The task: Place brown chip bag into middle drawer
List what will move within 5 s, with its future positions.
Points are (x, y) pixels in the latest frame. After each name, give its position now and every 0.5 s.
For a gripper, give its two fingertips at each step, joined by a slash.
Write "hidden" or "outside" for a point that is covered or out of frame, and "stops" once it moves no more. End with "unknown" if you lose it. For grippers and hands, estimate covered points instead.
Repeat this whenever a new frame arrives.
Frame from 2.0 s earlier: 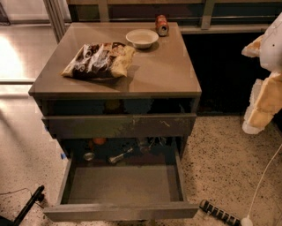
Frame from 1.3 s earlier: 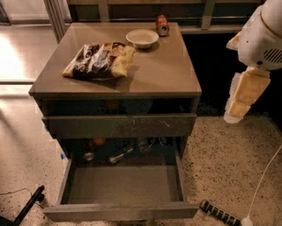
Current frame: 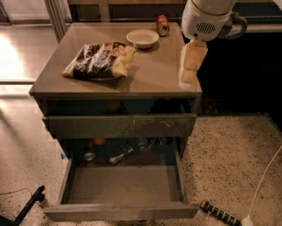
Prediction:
robot gripper: (184, 87)/(184, 78) (164, 70)/(163, 61) (152, 64)/(152, 56) (145, 63)/(145, 55) (138, 63)/(138, 55) (136, 64)/(136, 55) (131, 62)/(131, 54) (118, 59)/(118, 51) (115, 60)/(115, 51) (110, 62)/(110, 53) (106, 67)/(107, 56)

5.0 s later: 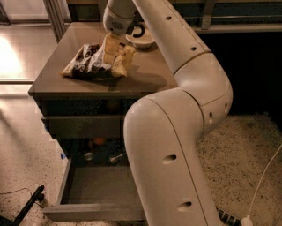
brown chip bag: (100, 61) (100, 61) (100, 61) (99, 63) (98, 64) (97, 64) (96, 63) (97, 62) (106, 63) (115, 65) (123, 66)
robot gripper: (106, 67)/(107, 56) (105, 73)/(106, 60) (104, 77)/(105, 64) (104, 79)/(106, 65) (105, 80)/(107, 67) (105, 80)/(107, 68) (106, 75)/(107, 70) (107, 73)/(108, 68) (116, 72)/(117, 66) (126, 72)/(127, 67) (134, 75)/(135, 69)

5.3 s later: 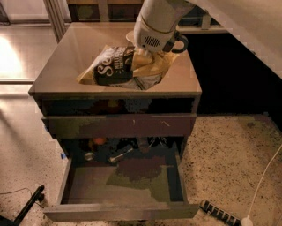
brown chip bag: (129, 67) (128, 68) (130, 86) (130, 94) (127, 109) (124, 127) (123, 132) (121, 134) (118, 139) (117, 146) (117, 153)
robot gripper: (140, 77)/(141, 71) (139, 80)/(140, 74) (144, 98)/(145, 92) (142, 105)/(143, 99) (139, 118)/(140, 113) (135, 135)/(136, 129) (134, 140)/(135, 134) (131, 141)/(132, 135) (129, 146)/(130, 141) (128, 153)/(129, 148) (128, 159)/(129, 154)

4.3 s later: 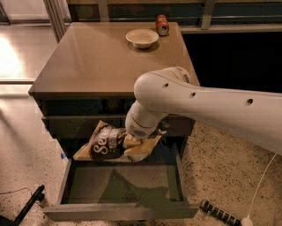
brown chip bag: (117, 144) (117, 151) (118, 157) (119, 163) (121, 166) (121, 169) (122, 174) (123, 179) (125, 185) (125, 187) (125, 188)
robot gripper: (128, 151)/(129, 146) (128, 157)/(129, 152) (128, 163)/(129, 158) (128, 168)/(129, 163) (130, 170)/(130, 165) (130, 172)/(131, 168) (131, 177)/(132, 172) (132, 181)/(132, 177) (135, 188)/(136, 183) (136, 191)/(137, 186) (136, 193)/(138, 186)

